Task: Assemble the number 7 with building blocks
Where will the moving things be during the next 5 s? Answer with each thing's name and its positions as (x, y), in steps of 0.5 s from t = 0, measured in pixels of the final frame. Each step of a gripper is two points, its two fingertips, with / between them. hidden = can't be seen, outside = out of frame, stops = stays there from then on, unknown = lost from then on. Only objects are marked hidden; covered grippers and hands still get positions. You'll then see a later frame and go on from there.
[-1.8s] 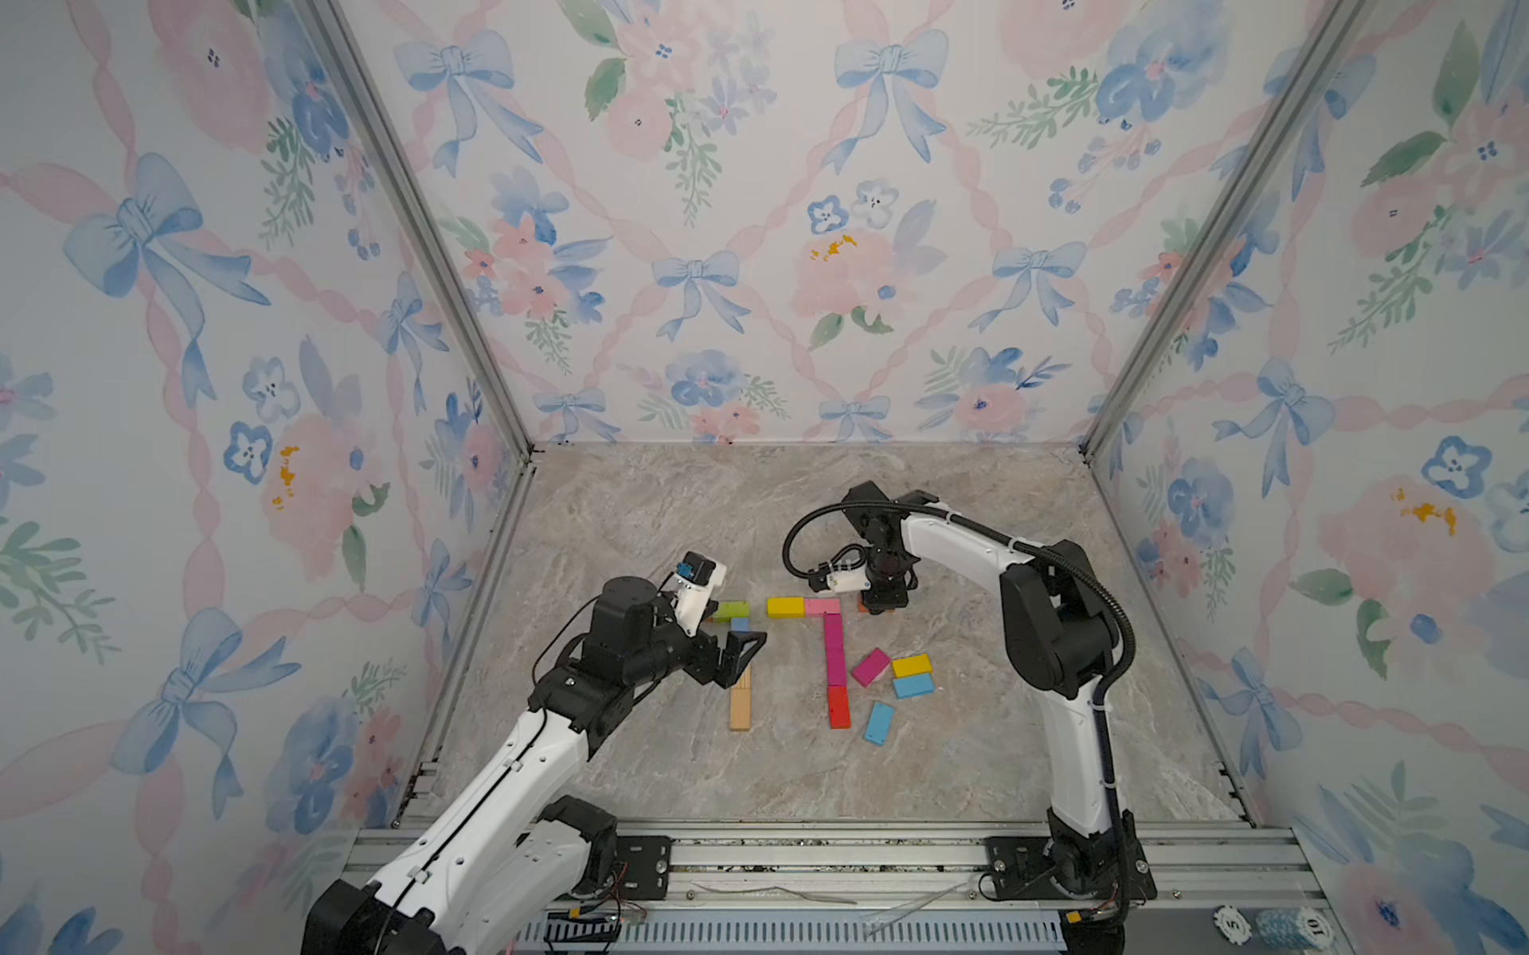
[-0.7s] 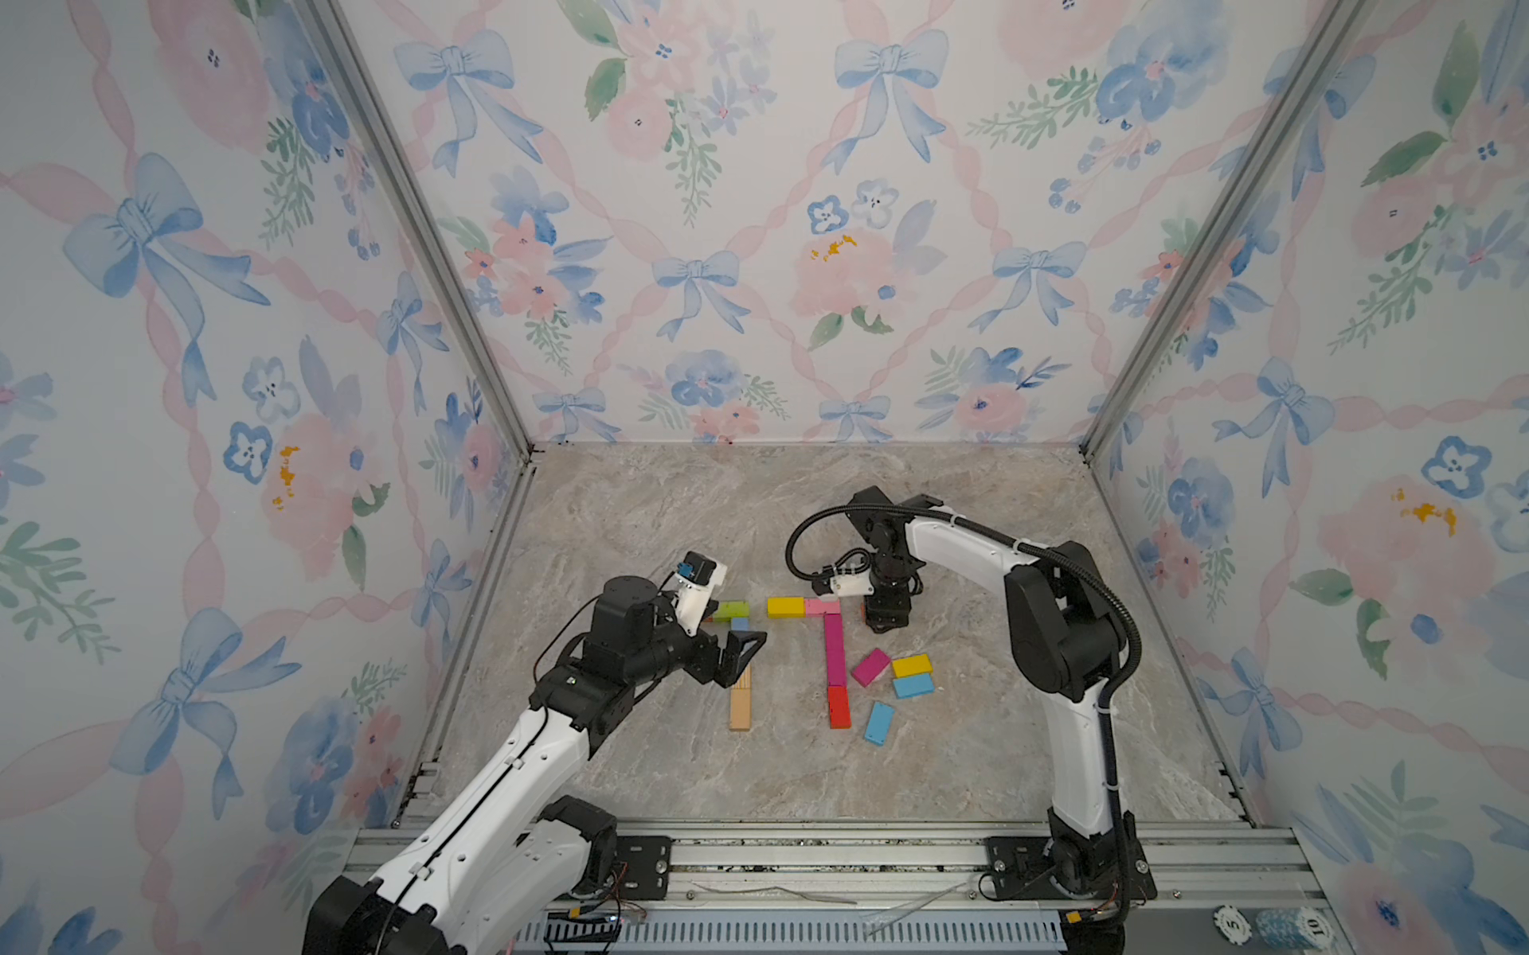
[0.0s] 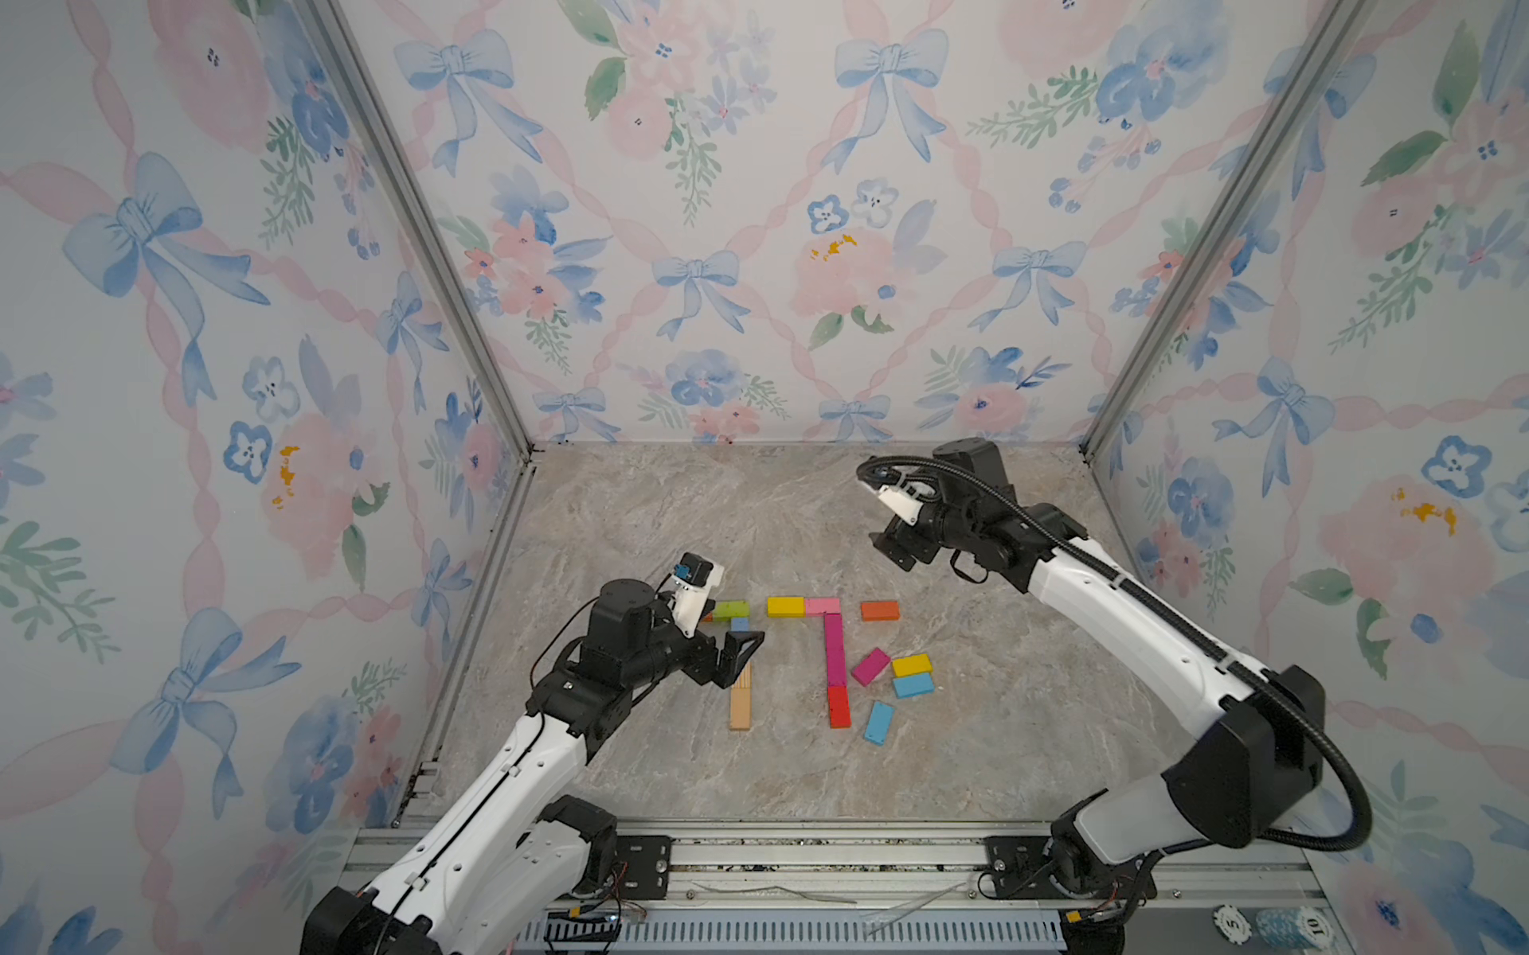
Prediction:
magenta block: (872, 666) (872, 666) (872, 666) (872, 666) (872, 666) (872, 666) (872, 667) (872, 668) (874, 668) (876, 662) (958, 570)
robot's right gripper: (873, 535)/(909, 483) (913, 562)/(967, 572) (883, 637)/(937, 654) (860, 651)/(912, 671) (847, 665)/(886, 682) (851, 663)/(880, 678) (851, 663)/(879, 682) (859, 662)/(886, 681) (860, 663)/(883, 677) (866, 662)/(883, 671) (945, 565)/(960, 574)

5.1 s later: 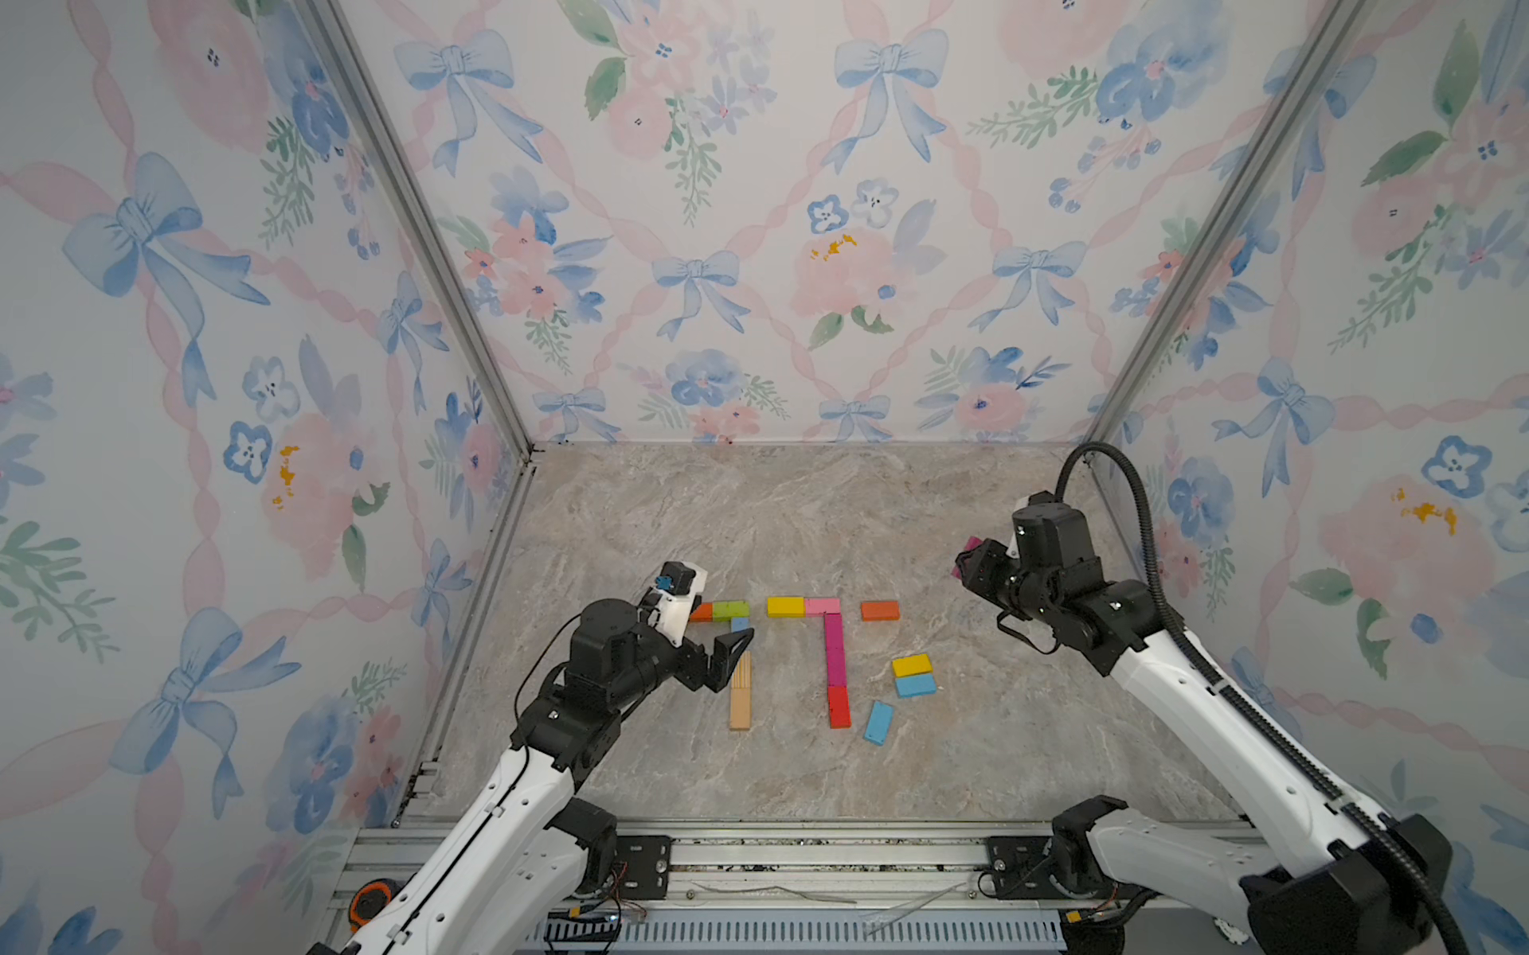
magenta block: (970, 556) (996, 536) (1006, 520) (994, 520) hidden hidden (924, 613) stops
robot's right gripper: (960, 559)/(976, 568) (995, 535)/(1013, 538) (995, 530)/(1014, 524) (988, 532)/(1005, 520) (960, 586)/(965, 567) (951, 623)/(952, 604) (927, 618)/(926, 601) stops

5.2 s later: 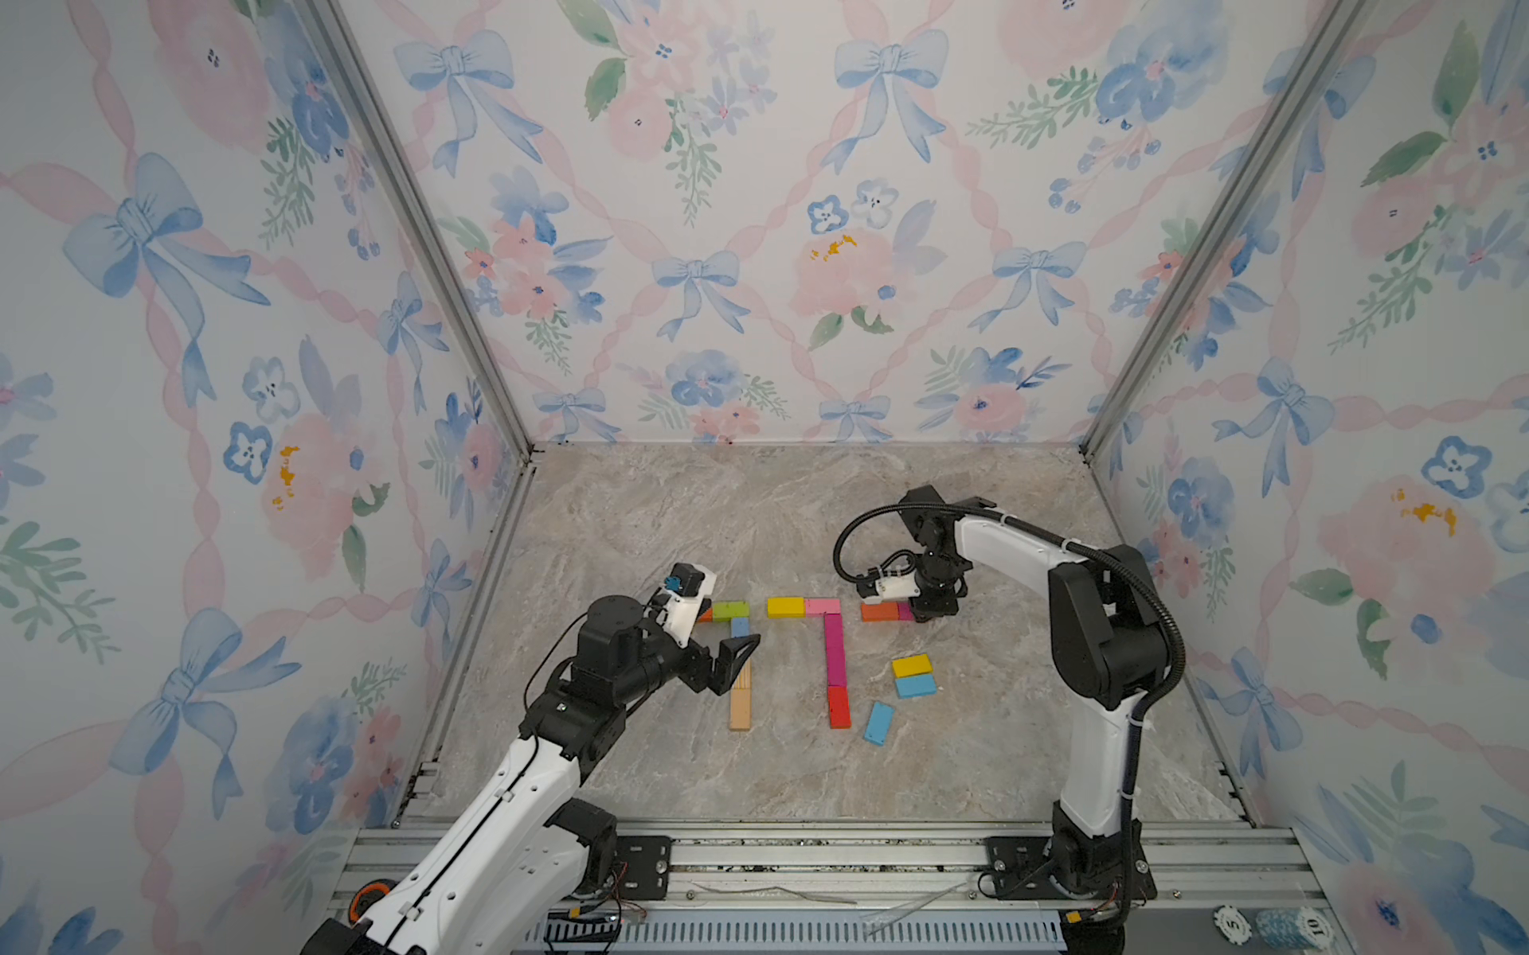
yellow block: (910, 666) (910, 666) (910, 666) (910, 666) (910, 666) (910, 666) (910, 666) (913, 668) (952, 689) (991, 711) (1001, 716)
robot's right gripper: (920, 619)/(917, 604) (925, 636)/(919, 585) (948, 505)/(991, 450) (973, 510)/(1038, 503) (916, 649)/(978, 652) (881, 677)/(937, 661) (886, 671)/(938, 658) (892, 664)/(926, 659) (984, 657)/(1018, 674) (988, 696)/(1021, 723) (974, 674)/(1026, 713)

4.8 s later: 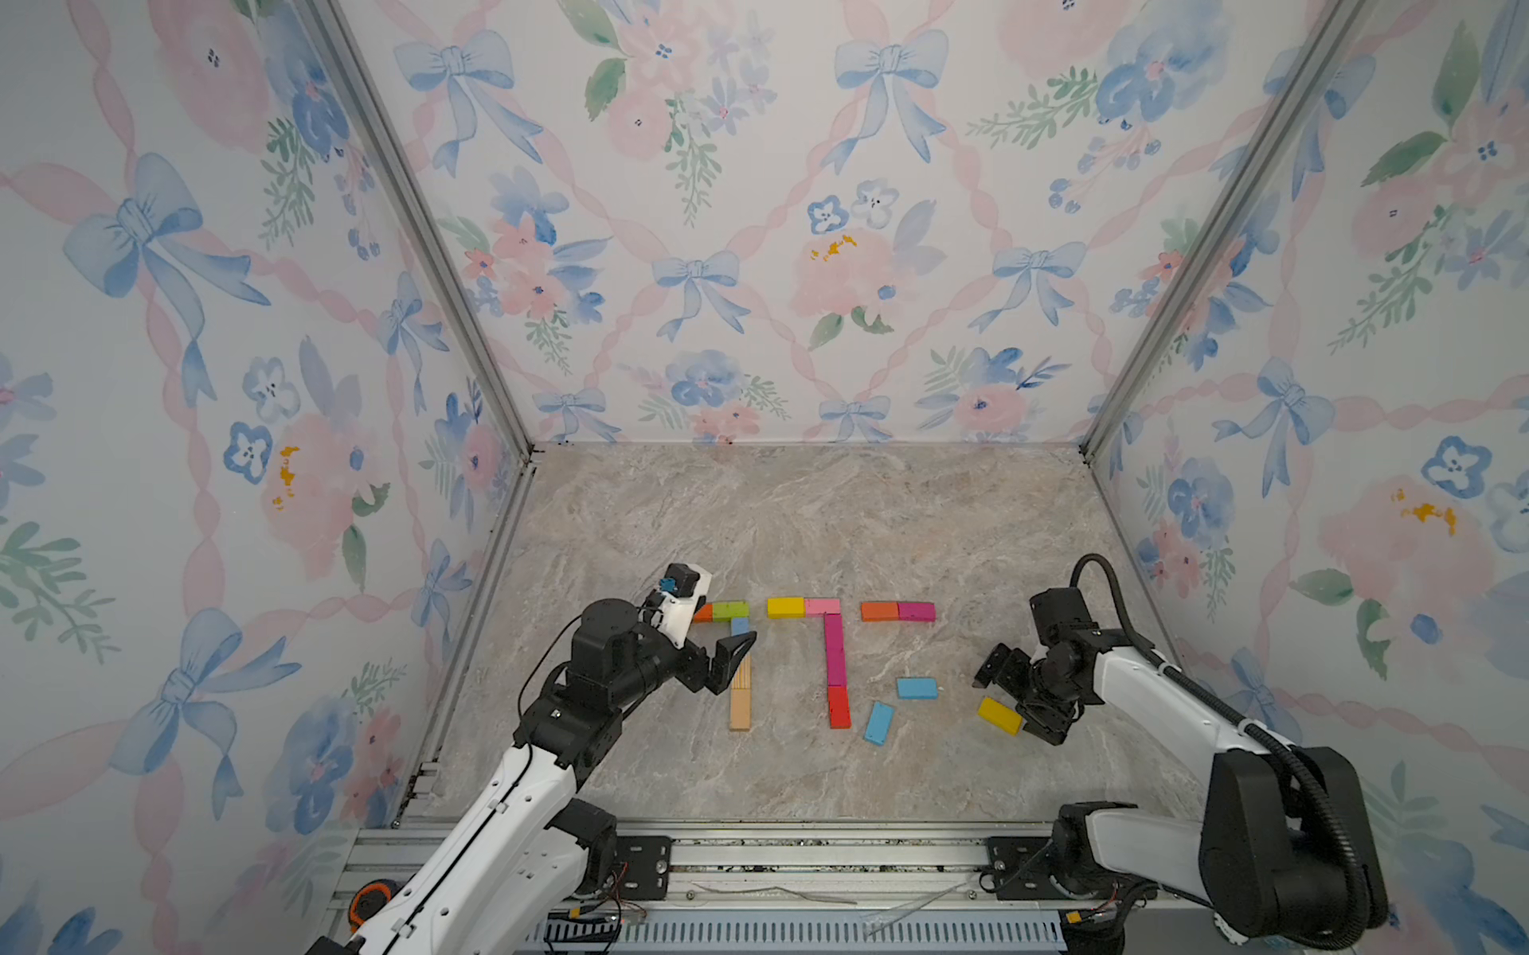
yellow block: (1001, 716) (1001, 716) (984, 723) (982, 725) (977, 726) (977, 718) (974, 711) (965, 694) (942, 659) (934, 647) (933, 644)
robot's right gripper: (975, 685)/(1023, 726) (961, 666)/(1014, 697) (945, 704)/(995, 723) (964, 723)/(996, 730) (968, 723)/(987, 727) (969, 711)/(987, 715) (967, 707)/(985, 712) (958, 691)/(976, 694) (930, 652)/(947, 653) (924, 644)/(941, 644) (922, 639)/(939, 639)

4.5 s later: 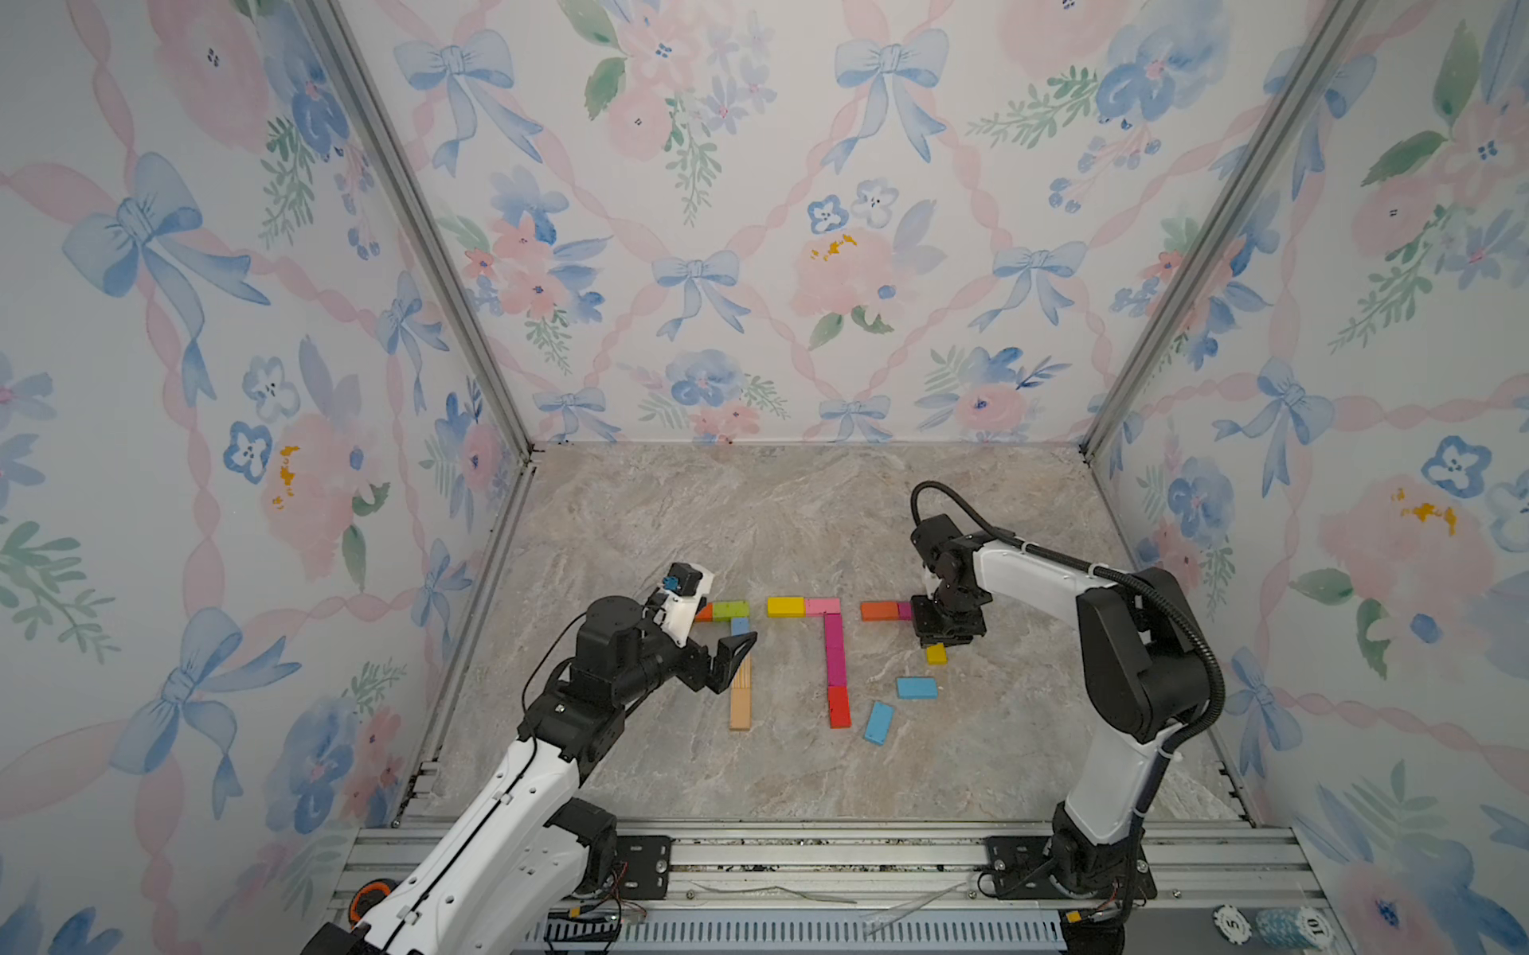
robot's left gripper: (705, 602)/(755, 636) (706, 603)/(755, 637) (706, 603)/(755, 637) (706, 603)/(755, 637) (706, 603)/(755, 637) (706, 603)/(755, 637) (706, 603)/(755, 637) (705, 602)/(754, 636) (720, 611)/(764, 652) (732, 622)/(771, 670) (733, 623)/(772, 671)
robot's right gripper: (924, 644)/(941, 644) (922, 639)/(939, 639) (922, 639)/(938, 638) (921, 638)/(938, 637) (920, 636)/(937, 635) (919, 635)/(936, 635) (903, 630)/(945, 632) (917, 635)/(964, 662) (918, 640)/(952, 679) (908, 636)/(940, 676) (901, 623)/(930, 661)

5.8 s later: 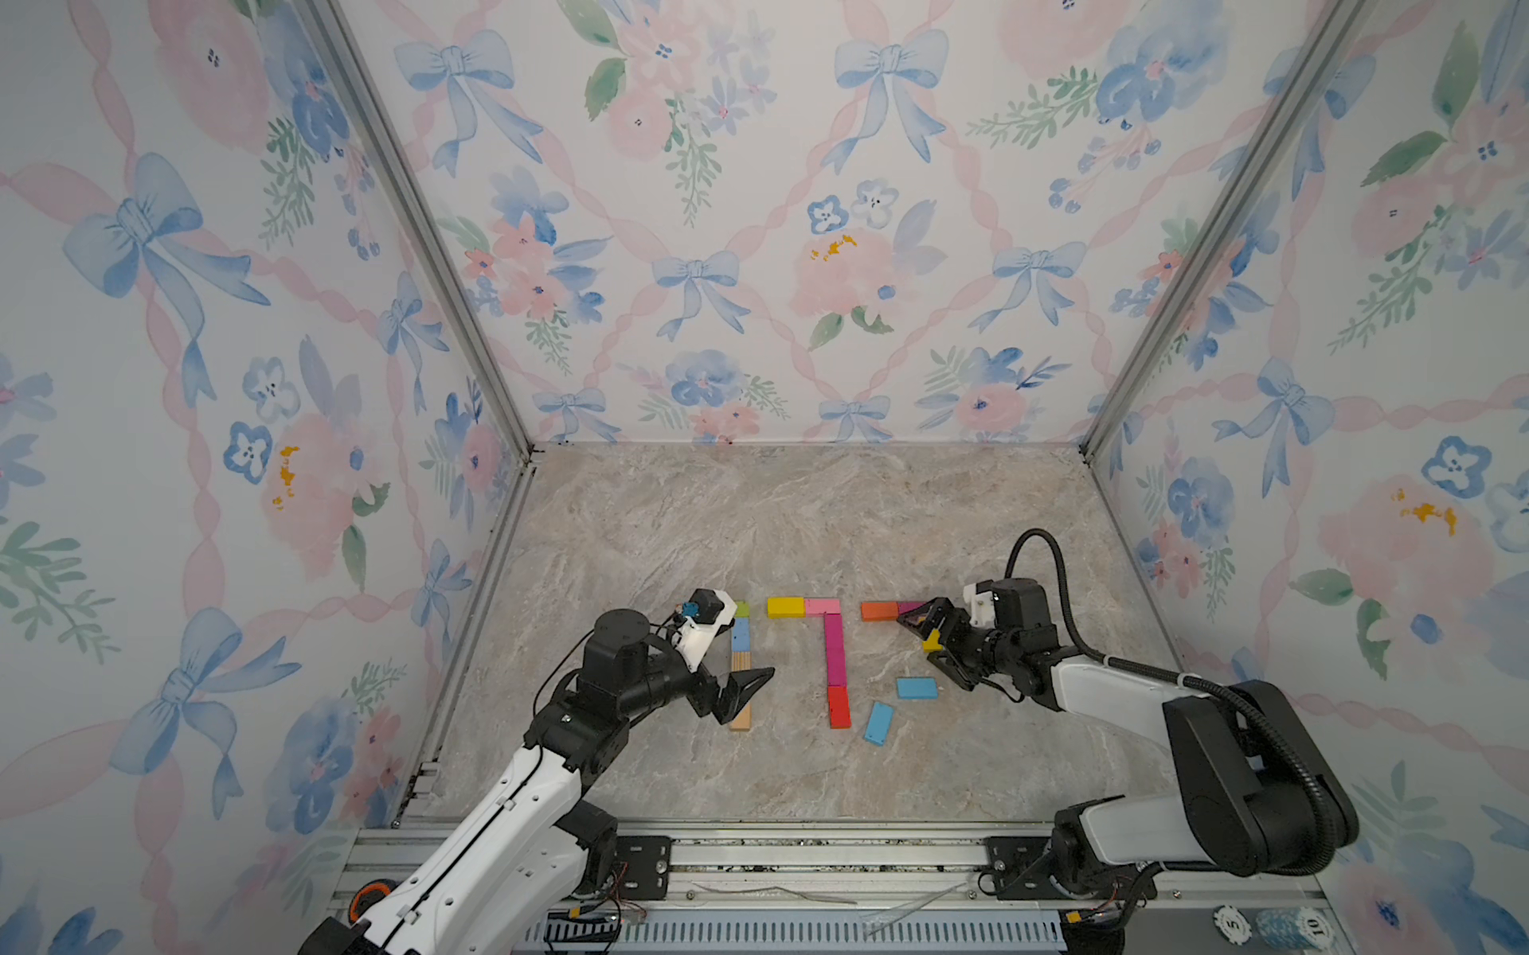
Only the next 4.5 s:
light blue block: (917, 688) (917, 688) (917, 688) (917, 688) (917, 688) (917, 672) (917, 657) (958, 626) (974, 665) (967, 698)
robot's right gripper: (900, 620)/(928, 657) (907, 629)/(944, 663) (877, 636)/(921, 605) (919, 704)/(917, 642) (916, 712)/(908, 661) (911, 695)/(909, 672) (907, 658)/(910, 643) (953, 603)/(968, 598) (972, 663)/(988, 667) (955, 691)/(971, 694)

